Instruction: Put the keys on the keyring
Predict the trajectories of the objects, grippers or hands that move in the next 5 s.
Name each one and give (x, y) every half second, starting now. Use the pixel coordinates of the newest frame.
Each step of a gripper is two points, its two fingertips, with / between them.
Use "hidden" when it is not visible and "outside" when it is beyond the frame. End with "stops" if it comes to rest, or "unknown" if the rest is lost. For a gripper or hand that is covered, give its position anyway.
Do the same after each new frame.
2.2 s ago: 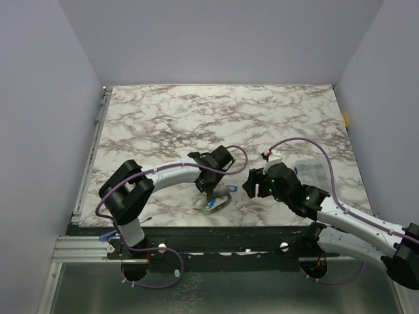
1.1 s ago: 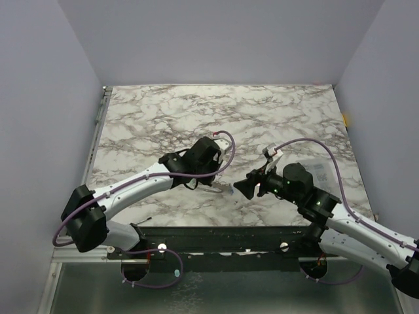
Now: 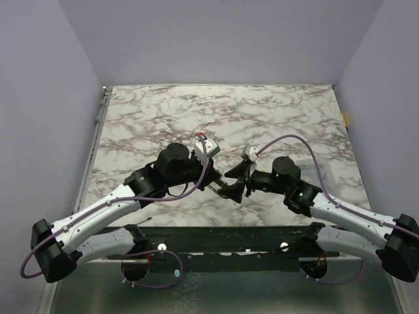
metal keyring plate: (219, 188) (220, 189) (221, 188) (223, 188) (223, 188) (225, 198) (228, 208) (230, 215) (232, 216) stops
key with blue tag: hidden hidden hidden (228, 191) hidden hidden hidden hidden hidden hidden (237, 212)
robot's left gripper: (221, 175)/(221, 175) (223, 178)/(223, 178) (224, 175)/(224, 175) (225, 175)/(225, 175) (225, 173)/(225, 173) (214, 162)/(223, 178) (199, 163)/(206, 187) (216, 177)/(216, 202) (228, 188)/(224, 208) (232, 196)/(230, 206) (232, 202)/(232, 203)
robot's right gripper: (218, 191)/(224, 175) (216, 185)/(220, 173) (219, 184)/(221, 178) (219, 179)/(220, 175) (220, 178)/(220, 178) (226, 186)/(226, 185) (228, 202)/(228, 201) (228, 208)/(228, 207) (229, 207)/(229, 206) stops

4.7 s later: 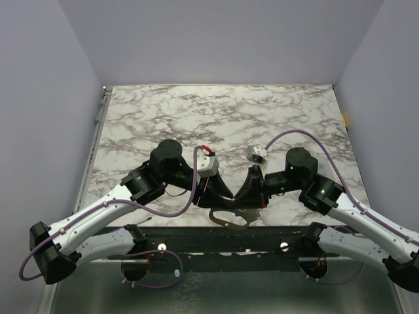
metal keyring plate: (234, 215) (234, 213) (234, 210) (234, 207) (234, 203) (234, 199) (234, 199) (234, 201) (235, 200) (235, 197) (234, 194)
key with blue tag: (238, 213) (236, 211) (233, 208) hidden hidden hidden (236, 198) hidden hidden (237, 195) (235, 193)
key with green tag: hidden hidden (202, 202) (203, 200) (205, 196) (207, 193) (205, 194) (204, 195) (204, 195) (203, 193) hidden
robot's left gripper: (233, 197)/(231, 207) (232, 202)/(232, 203) (232, 198)/(232, 199) (232, 195)/(232, 196) (233, 186)/(233, 187) (233, 185)/(234, 185) (233, 186)/(234, 187) (233, 188)/(233, 188) (233, 187)/(233, 188) (232, 184)/(232, 185) (231, 181)/(231, 185)
robot's right gripper: (230, 205)/(230, 205) (231, 205)/(231, 205) (236, 206)/(236, 191) (248, 198)/(251, 179) (242, 198)/(244, 182) (237, 195)/(238, 184) (236, 193)/(237, 184) (237, 188)/(237, 187) (238, 185)/(238, 185) (239, 180)/(239, 180) (240, 176)/(240, 176)

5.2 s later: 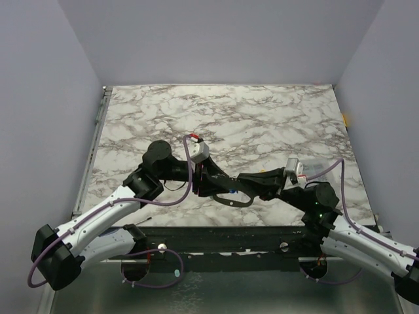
metal keyring plate: (232, 193) (230, 187) (240, 197) (253, 191) (253, 191) (253, 191) (254, 185) (243, 175) (237, 191) (237, 198) (239, 200)
key with blue tag: (233, 191) (234, 190) (245, 212) (253, 198) (253, 198) (253, 198) (252, 192) (258, 175) hidden (236, 200) hidden
key with green tag: hidden hidden (235, 187) (245, 175) (245, 175) (246, 174) (254, 168) hidden (209, 198) hidden hidden
robot's left gripper: (230, 179)/(230, 190) (226, 168)/(227, 191) (230, 159)/(231, 185) (216, 145)/(227, 166) (212, 145)/(225, 164) (212, 145)/(225, 164) (213, 145)/(225, 164) (213, 152)/(222, 177) (220, 158)/(222, 188) (238, 174)/(234, 199) (243, 187)/(239, 202)
robot's right gripper: (240, 173)/(240, 173) (237, 174)/(237, 174) (236, 176)/(236, 176) (247, 161)/(258, 156) (263, 176)/(279, 181) (261, 188)/(269, 190) (264, 186)/(264, 186) (242, 159)/(242, 159) (240, 182)/(240, 182) (239, 189)/(239, 189) (239, 189)/(239, 189)

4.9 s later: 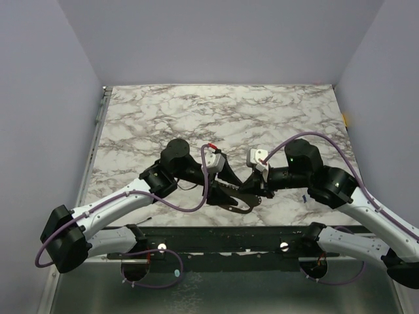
metal keyring plate: (238, 199) (240, 201) (242, 202) (241, 199) (239, 196) (233, 193) (230, 194) stops
key with blue tag: hidden hidden (240, 204) (240, 199) (238, 196) (231, 193) (226, 194) (227, 195) (226, 195) hidden (227, 196)
key with green tag: hidden hidden (217, 205) (214, 201) hidden (205, 200) (203, 200) (203, 201) (203, 200) hidden hidden
robot's left gripper: (243, 186)/(238, 203) (245, 185)/(240, 205) (244, 195)/(244, 196) (244, 190)/(244, 191) (239, 190)/(239, 192) (234, 188)/(234, 190) (230, 188)/(230, 189) (228, 190)/(228, 191) (229, 189)/(229, 190) (227, 183)/(228, 195) (222, 171)/(225, 190)
robot's right gripper: (239, 189)/(239, 189) (240, 190)/(240, 190) (239, 192)/(239, 191) (245, 186)/(248, 167) (253, 177)/(262, 156) (241, 194)/(242, 179) (235, 196)/(236, 179) (231, 195)/(231, 176) (229, 189)/(230, 181) (230, 189)/(230, 188) (234, 189)/(234, 188)

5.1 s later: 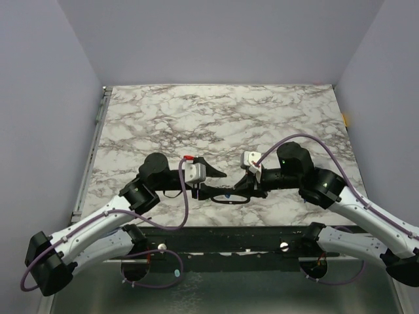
metal keyring plate: (229, 196) (231, 195) (233, 192) (236, 183) (235, 188) (233, 195) (232, 195) (234, 194) stops
key with blue tag: (227, 196) (229, 195) (232, 193) (237, 184) (234, 190) (233, 196) hidden (233, 194) (234, 195) (235, 194) hidden
robot's left gripper: (227, 176)/(228, 190) (233, 183)/(232, 189) (233, 184)/(233, 184) (232, 166)/(232, 166) (193, 133)/(209, 143) (218, 163)/(222, 186) (231, 179)/(230, 197) (235, 182)/(235, 188) (236, 185)/(236, 186) (237, 180)/(237, 187) (238, 180)/(239, 188)
robot's right gripper: (234, 190)/(234, 188) (235, 190)/(235, 188) (237, 188)/(237, 186) (241, 175)/(241, 173) (239, 182)/(239, 180) (237, 191)/(237, 189) (237, 188)/(237, 187) stops

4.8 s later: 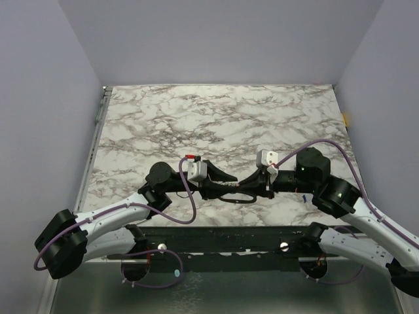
metal keyring plate: (236, 193) (236, 193) (233, 189) (226, 189) (224, 195) (224, 198) stops
key with blue tag: hidden hidden hidden (225, 193) (226, 197) hidden hidden (225, 202) stops
key with green tag: hidden hidden (206, 196) hidden hidden hidden hidden hidden hidden (202, 205) (202, 205)
robot's left gripper: (238, 179)/(238, 188) (239, 186)/(239, 187) (234, 181)/(234, 181) (226, 183)/(226, 183) (229, 194)/(229, 194) (230, 195)/(230, 196) (230, 195)/(230, 196) (229, 195)/(229, 196) (228, 192)/(228, 193) stops
robot's right gripper: (238, 186)/(238, 185) (238, 186)/(239, 184) (238, 191)/(241, 176) (250, 165)/(260, 153) (238, 191)/(239, 177) (231, 193)/(231, 184) (229, 196)/(229, 187) (228, 194)/(228, 193) (229, 191)/(229, 190) stops

